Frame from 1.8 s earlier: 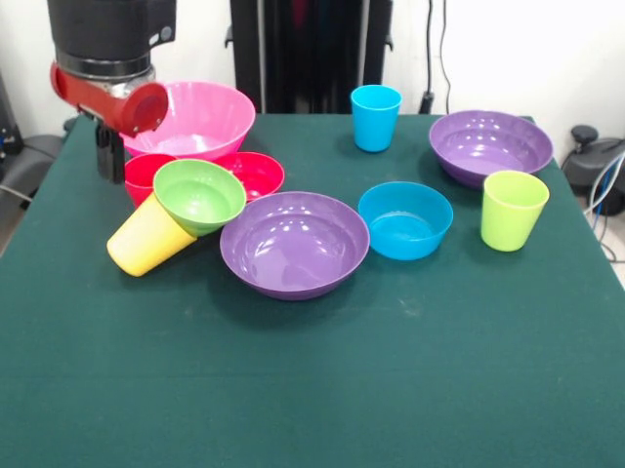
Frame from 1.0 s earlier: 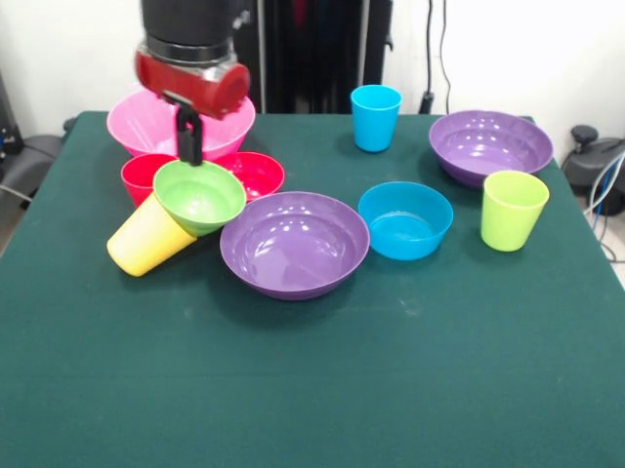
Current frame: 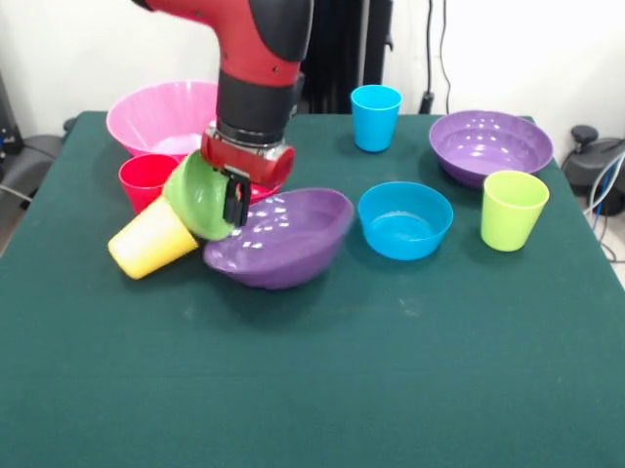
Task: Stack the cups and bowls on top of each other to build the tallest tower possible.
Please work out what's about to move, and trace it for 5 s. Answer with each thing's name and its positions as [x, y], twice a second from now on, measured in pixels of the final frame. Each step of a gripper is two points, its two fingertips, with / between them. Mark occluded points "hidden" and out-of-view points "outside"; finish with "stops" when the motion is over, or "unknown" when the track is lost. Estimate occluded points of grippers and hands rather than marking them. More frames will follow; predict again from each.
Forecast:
small green bowl: [200, 195] [189, 206] [170, 213] [154, 223] [140, 232] [130, 239] [122, 244] [121, 243] [119, 248] [104, 262] [100, 260]
wide purple bowl: [280, 239] [234, 240] [276, 274] [287, 284] stops
yellow cup: [153, 237] [110, 228] [87, 217] stops
red cup: [151, 188] [146, 187] [136, 185] stops
small red bowl: [244, 181] [257, 176] stops
gripper: [235, 223]/[235, 223] [222, 230]/[222, 230] [202, 234]/[202, 234] [188, 245]/[188, 245] [176, 254]/[176, 254] [168, 260]/[168, 260] [160, 266]/[160, 266] [162, 257]/[162, 257] [186, 235]/[186, 235] [181, 232]/[181, 232] [152, 233]/[152, 233]

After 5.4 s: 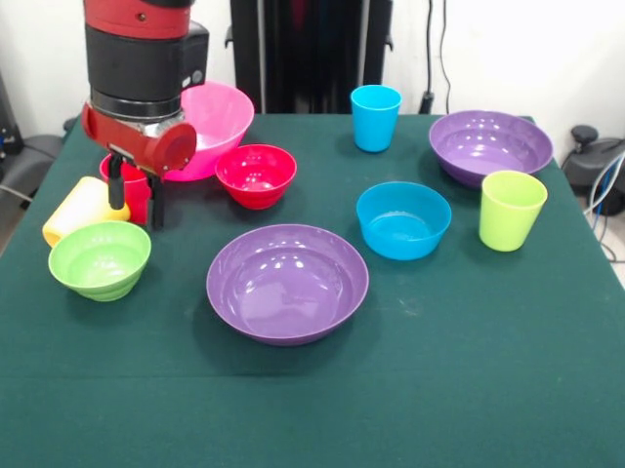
small green bowl: [100, 260] [100, 260] [100, 260] [100, 260] [100, 260] [100, 260] [100, 260] [99, 262] [99, 267] [105, 236] [97, 207]
yellow cup: [85, 217] [85, 217] [85, 217] [85, 217] [85, 217] [85, 217] [85, 217] [90, 219] [89, 219] [92, 220] [105, 226]
gripper: [149, 226]/[123, 211] [145, 229]/[117, 212] [150, 235]/[122, 219] [152, 252]/[125, 236] [138, 266]/[111, 249] [133, 283]/[108, 265] [141, 292]/[120, 277] [132, 285]/[132, 285] [129, 284]/[129, 284] [131, 234]/[131, 234] [125, 190]/[125, 190]

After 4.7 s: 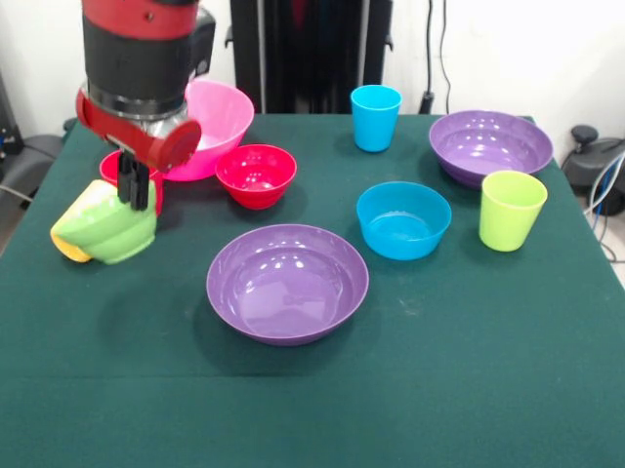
small green bowl: [108, 222] [92, 201] [85, 196] [113, 206] [159, 210] [187, 207] [205, 206] [231, 205] [264, 204] [282, 179] [293, 126]
yellow cup: [94, 221] [109, 228] [116, 233] stops
gripper: [133, 209]/[133, 209] [120, 184]/[120, 184] [105, 174]/[105, 174] [136, 185]/[136, 185] [190, 187]/[190, 187] [217, 179]/[217, 179] [234, 176]/[234, 176] [259, 174]/[259, 174] [294, 175]/[294, 175] [315, 153]/[315, 153] [325, 88]/[325, 88]

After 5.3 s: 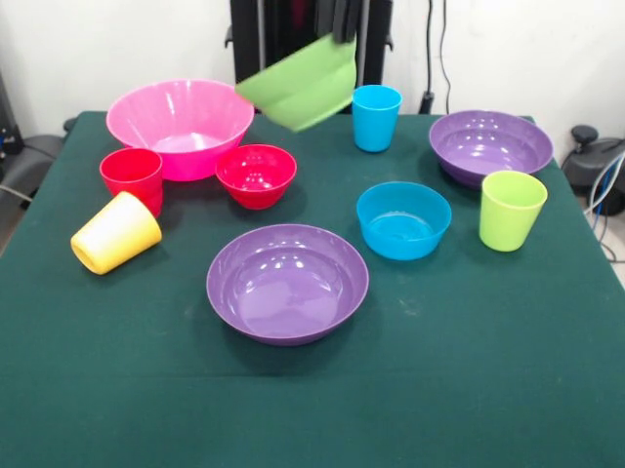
small green bowl: [302, 83] [310, 6] hidden hidden hidden [274, 274] [268, 288] stops
gripper: [333, 41]/[333, 41] outside outside outside outside outside outside outside outside outside outside

